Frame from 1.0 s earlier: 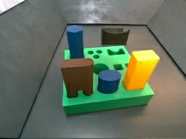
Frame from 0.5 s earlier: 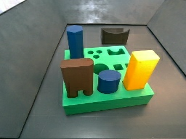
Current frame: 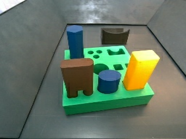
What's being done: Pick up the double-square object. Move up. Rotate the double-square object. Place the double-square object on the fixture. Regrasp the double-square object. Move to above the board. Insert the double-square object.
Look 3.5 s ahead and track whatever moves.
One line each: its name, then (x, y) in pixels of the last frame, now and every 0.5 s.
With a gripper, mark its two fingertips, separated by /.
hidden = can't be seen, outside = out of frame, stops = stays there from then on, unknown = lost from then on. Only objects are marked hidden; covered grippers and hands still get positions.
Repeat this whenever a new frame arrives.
red double-square object: hidden hidden (117, 5) (125, 17) (133, 29) (129, 45) (126, 51) (131, 51)
gripper: outside outside outside (135, 16)/(120, 15) (142, 28)/(128, 28) (137, 45)/(125, 45) (130, 50)/(118, 50) (137, 50)/(126, 51)

